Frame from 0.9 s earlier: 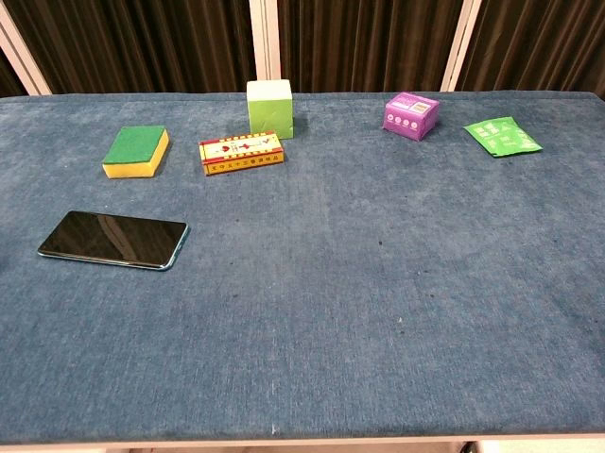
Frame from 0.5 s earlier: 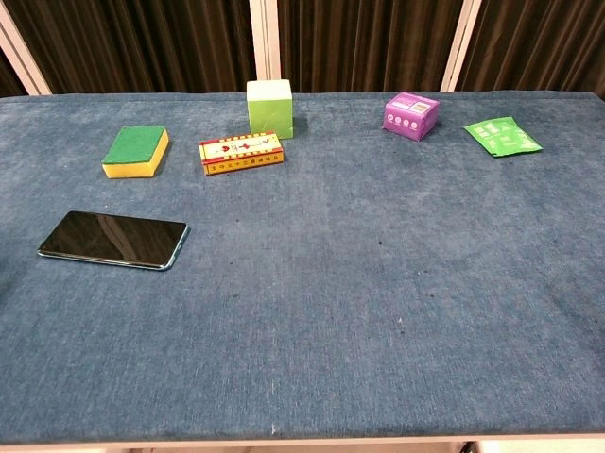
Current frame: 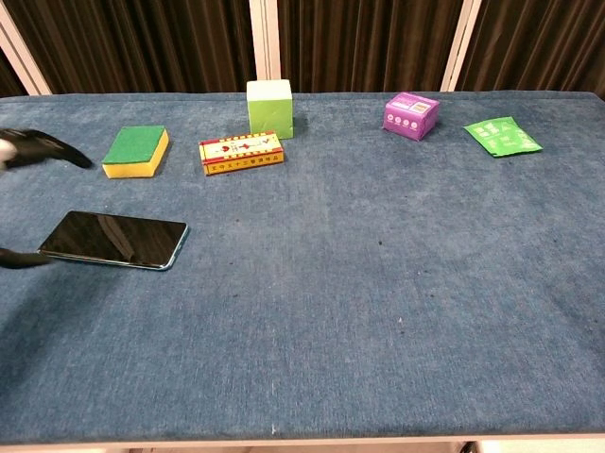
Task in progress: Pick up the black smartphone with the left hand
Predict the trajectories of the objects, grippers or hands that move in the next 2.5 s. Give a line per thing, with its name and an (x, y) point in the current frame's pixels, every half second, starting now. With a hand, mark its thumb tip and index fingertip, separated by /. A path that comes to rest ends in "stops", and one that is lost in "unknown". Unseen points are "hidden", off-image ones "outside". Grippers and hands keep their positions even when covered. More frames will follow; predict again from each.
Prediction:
black smartphone with blue back: (115, 240) (115, 240) (116, 238) (120, 238) (126, 245) (135, 235)
left robot hand: (51, 260)/(92, 166) (99, 271)/(129, 205) (109, 267)/(133, 214) (112, 257)/(138, 224) (116, 249)/(141, 237) (132, 235)/(159, 213)

